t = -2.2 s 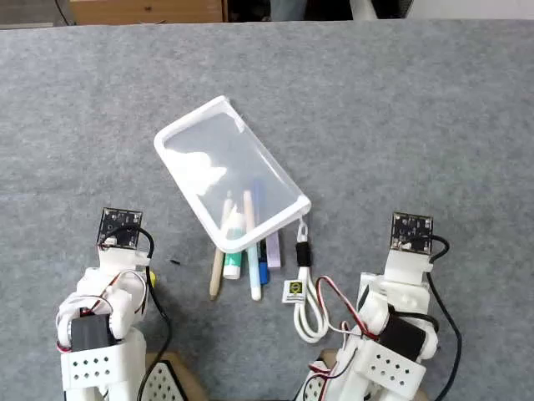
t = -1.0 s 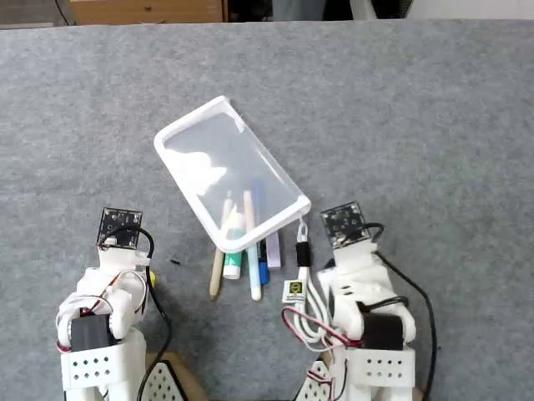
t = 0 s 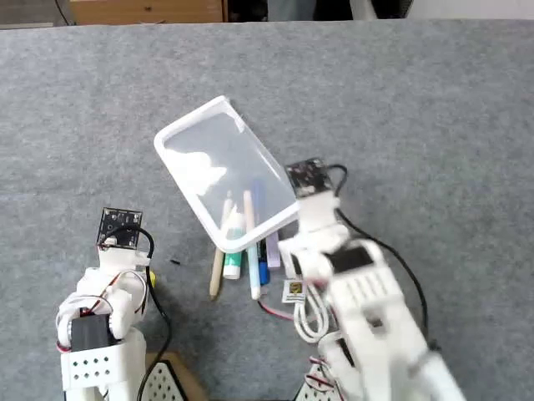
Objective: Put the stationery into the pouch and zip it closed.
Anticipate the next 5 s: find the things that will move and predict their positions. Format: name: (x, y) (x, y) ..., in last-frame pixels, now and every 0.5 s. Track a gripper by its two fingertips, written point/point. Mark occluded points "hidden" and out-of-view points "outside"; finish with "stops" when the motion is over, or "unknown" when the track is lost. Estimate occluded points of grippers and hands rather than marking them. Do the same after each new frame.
translucent white zipper pouch: (232, 174) (232, 174) (230, 173) (223, 173) (233, 180) (231, 192) (231, 195) (233, 196) (234, 192) (236, 187) (228, 196)
left gripper: (142, 269)/(149, 270) (142, 269)/(149, 270) (142, 269)/(149, 270) (140, 266)/(150, 267) (99, 226)/(138, 226) (121, 234)/(170, 245) (141, 242)/(189, 263) (158, 246)/(202, 277) (178, 239)/(212, 265) (199, 232)/(221, 254) (194, 236)/(224, 261)
right gripper: (295, 237)/(321, 230) (295, 241)/(312, 237) (296, 234)/(306, 232) (292, 217)/(302, 214) (295, 196)/(309, 188) (283, 199)/(298, 186) stops

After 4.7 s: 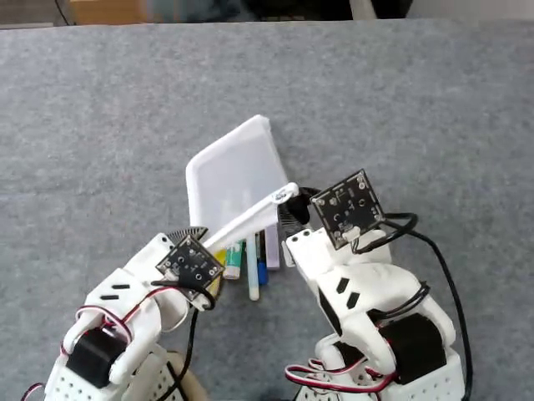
translucent white zipper pouch: (236, 185) (223, 203) (244, 195) (254, 233) (248, 250) (240, 252) (253, 264) (264, 276) (265, 278) (267, 282) (271, 289)
left gripper: (207, 229)/(225, 250) (185, 241)/(223, 268) (149, 230)/(192, 253) (122, 225)/(170, 241) (111, 228)/(161, 240) (139, 245)/(184, 265) (122, 228)/(173, 249) (114, 197)/(167, 214) (132, 215)/(179, 237) (150, 229)/(192, 257) (172, 221)/(208, 253)
right gripper: (283, 200)/(299, 189) (280, 197)/(298, 183) (292, 170)/(315, 149) (291, 198)/(314, 178) (269, 211)/(289, 189) (218, 204)/(235, 184) (211, 214)/(227, 193) (221, 238)/(237, 215) (220, 247)/(236, 224) stops

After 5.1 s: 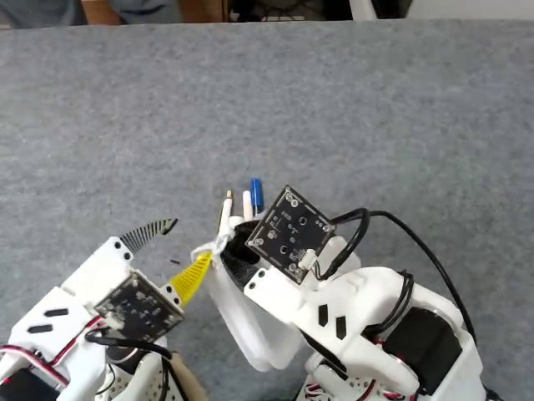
translucent white zipper pouch: (271, 291) (278, 297) (278, 292) (259, 264) (252, 250) (245, 237) (243, 234) (242, 229) (237, 214) (231, 198) (219, 191)
left gripper: (177, 220)/(211, 252) (194, 229)/(222, 265) (214, 248)/(219, 255) (198, 231)/(202, 235) (187, 220)/(191, 223) (176, 208)/(181, 212) (172, 203)/(177, 207) (173, 200)/(177, 203) (173, 189)/(178, 192) (175, 174)/(179, 177) (170, 176)/(175, 179)
right gripper: (221, 250)/(236, 226) (222, 250)/(236, 226) (222, 250)/(236, 226) (243, 253)/(257, 232) (269, 269)/(283, 249) (294, 285)/(309, 266) (307, 295)/(323, 276) (309, 295)/(338, 267) (307, 288)/(362, 239) (260, 287)/(313, 226) (226, 253)/(267, 202)

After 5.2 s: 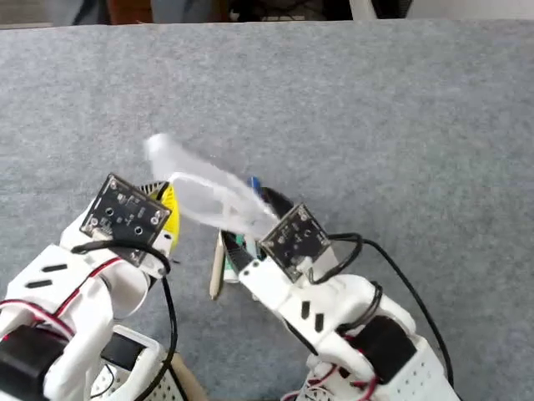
translucent white zipper pouch: (213, 191) (188, 200) (207, 220) (215, 231) (206, 237) (198, 240) (195, 239) (192, 237) (193, 242) (190, 244) (176, 233)
beige pen: (221, 246) (221, 246) (223, 246) (225, 247) (225, 247) (225, 247) (226, 247) (227, 246) stops
left gripper: (167, 182)/(172, 185) (159, 184)/(164, 186) (155, 175)/(187, 191) (169, 177)/(194, 190) (164, 194)/(178, 204) (160, 209)/(165, 218) (156, 219)/(161, 228) (152, 226)/(157, 236) (149, 226)/(155, 236) (138, 226)/(144, 234) (114, 225)/(121, 228)
right gripper: (223, 229)/(262, 187) (217, 227)/(233, 211) (216, 236)/(229, 220) (223, 252)/(234, 235) (220, 259)/(231, 240) (217, 265)/(228, 245) (217, 269)/(228, 247) (218, 271)/(227, 248) (224, 263)/(244, 228) (242, 242)/(282, 190) (268, 219)/(306, 180)

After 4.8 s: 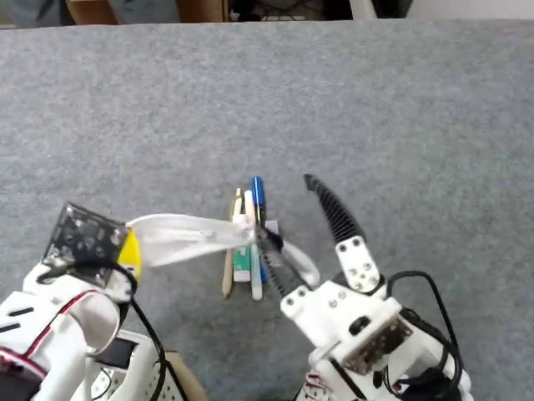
translucent white zipper pouch: (184, 238) (165, 224) (138, 211) (121, 206) stops
left gripper: (125, 224)/(132, 228) (98, 226)/(106, 227) (65, 233)/(73, 233) (48, 238)/(56, 237) stops
right gripper: (258, 226)/(305, 175) (283, 208)/(307, 187) (292, 202)/(311, 191) (269, 206)/(294, 193) (246, 201)/(274, 189) (240, 197)/(267, 188) (245, 192)/(271, 186) (243, 194)/(269, 189) (239, 203)/(264, 196) (239, 200)/(256, 195) (234, 195)/(249, 190)

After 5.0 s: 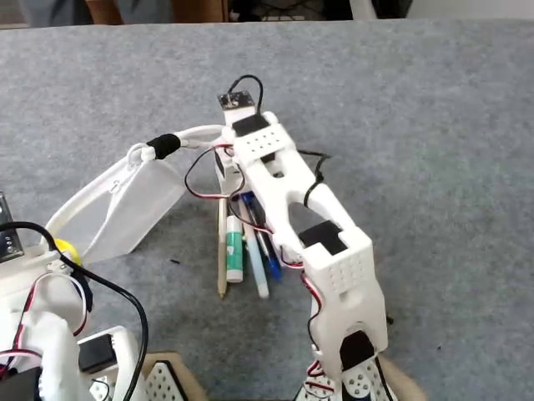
pastel pink and blue pen: (252, 244) (255, 221) (255, 182) (250, 144) (219, 122) (121, 184) (78, 190) (60, 189) hidden (108, 224) (108, 224)
blue and black marker: (260, 228) (264, 214) (270, 214) (270, 212) (270, 211) hidden hidden (270, 211) stops
left gripper: (47, 239)/(55, 238) (47, 239)/(55, 238) (47, 239)/(55, 238) (47, 239)/(55, 238) (46, 240)/(54, 239) (46, 244)/(54, 243) (44, 250)/(52, 248) stops
right gripper: (234, 195)/(249, 190) (243, 174)/(258, 170) (248, 129)/(262, 126) (244, 89)/(258, 84) (208, 75)/(226, 59) (82, 171)/(96, 141) (29, 181)/(43, 149) (11, 175)/(24, 147) (30, 174)/(69, 117) (174, 57)/(238, 25) (306, 82)/(344, 68)

